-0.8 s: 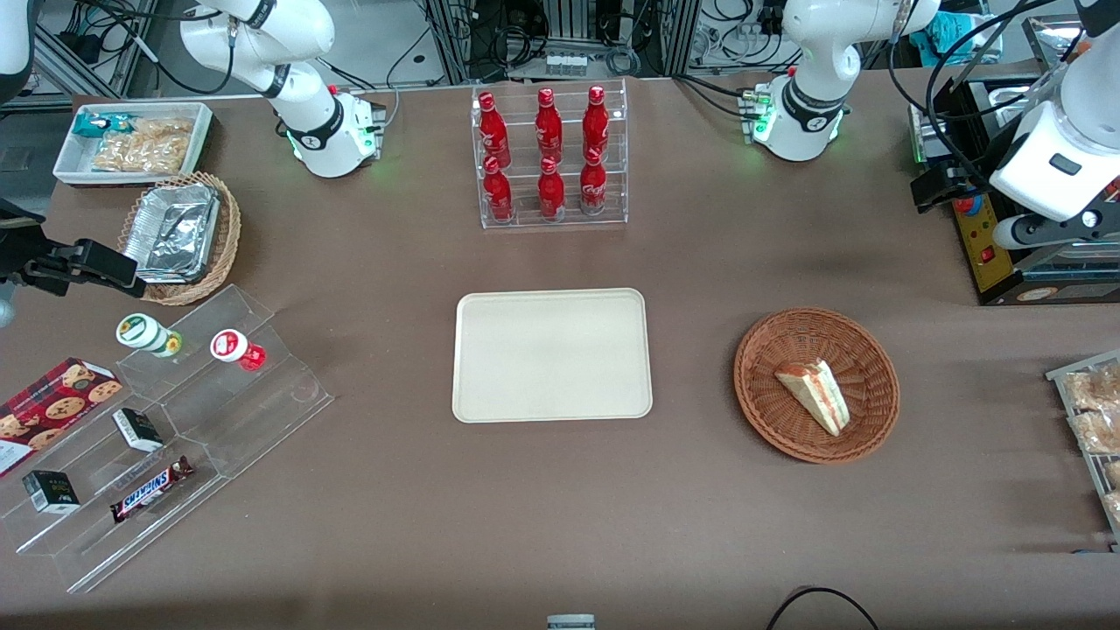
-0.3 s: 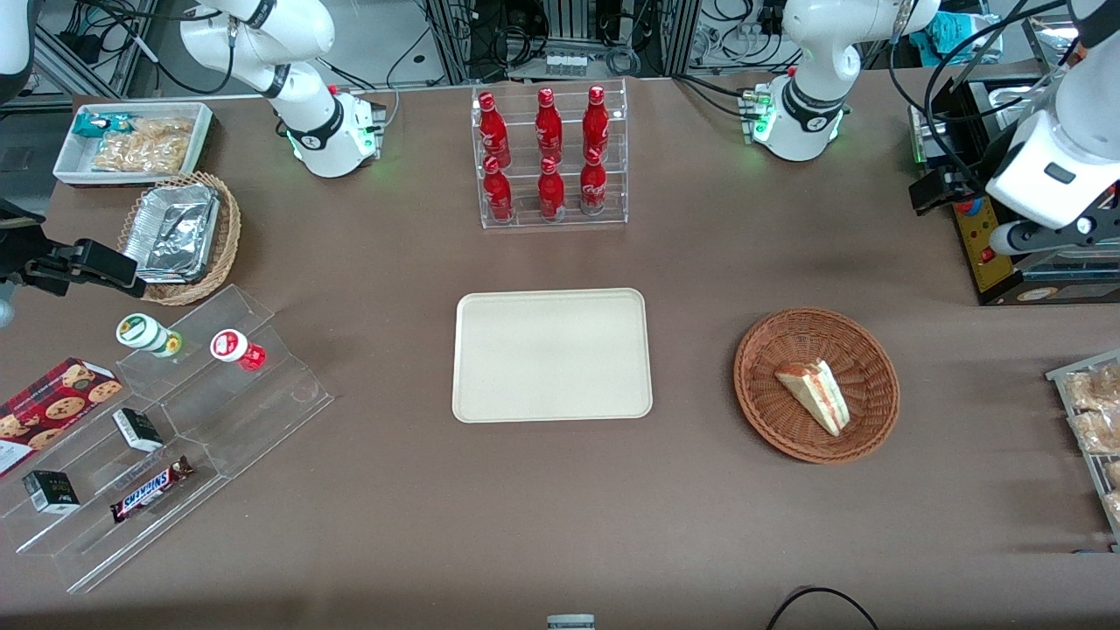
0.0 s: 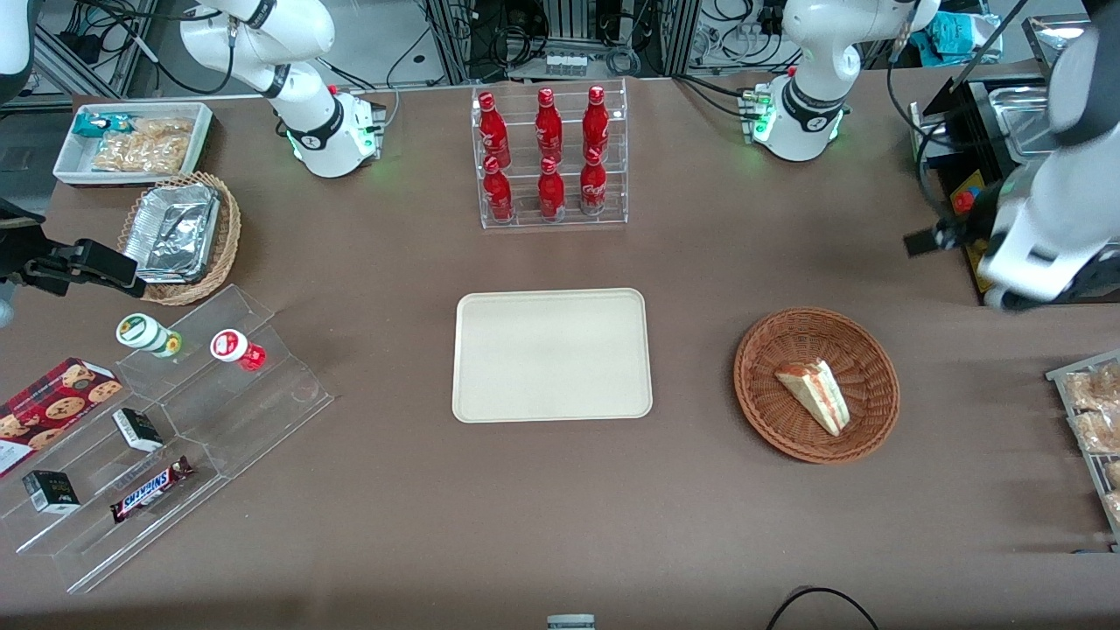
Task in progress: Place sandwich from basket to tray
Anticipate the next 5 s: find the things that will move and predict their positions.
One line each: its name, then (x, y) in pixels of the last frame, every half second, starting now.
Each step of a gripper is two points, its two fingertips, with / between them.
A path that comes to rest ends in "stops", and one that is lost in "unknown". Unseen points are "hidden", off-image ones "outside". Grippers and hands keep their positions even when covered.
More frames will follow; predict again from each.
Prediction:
wrapped triangular sandwich: (814, 394) (814, 394) (814, 394) (814, 394) (818, 383) (724, 368) (613, 351) (571, 351) (557, 356) stops
gripper: (914, 244)/(982, 220) (854, 363)/(898, 328) (818, 405)/(853, 369) (797, 397)/(826, 369) (814, 384)/(826, 373) (708, 329)/(718, 324) (594, 321)/(603, 319) (555, 341)/(564, 341) (552, 344)/(563, 343) (553, 337)/(598, 332) (710, 330)/(768, 324)

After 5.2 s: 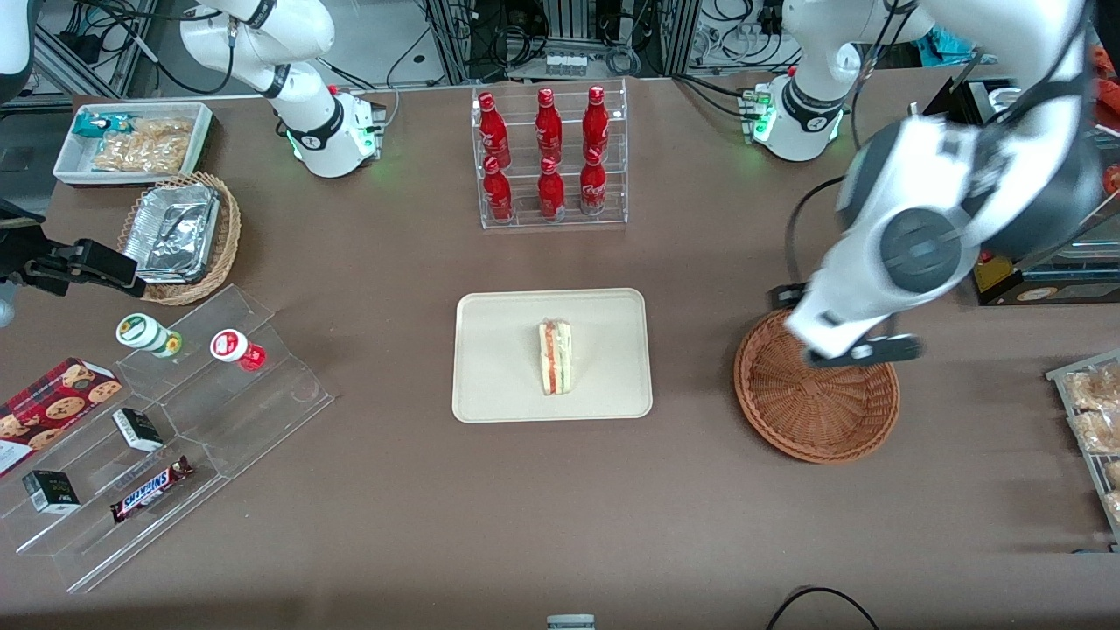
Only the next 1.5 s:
gripper: (792, 301)/(855, 294) (867, 262)/(936, 248) (902, 246)/(973, 229) (916, 221)/(989, 203)

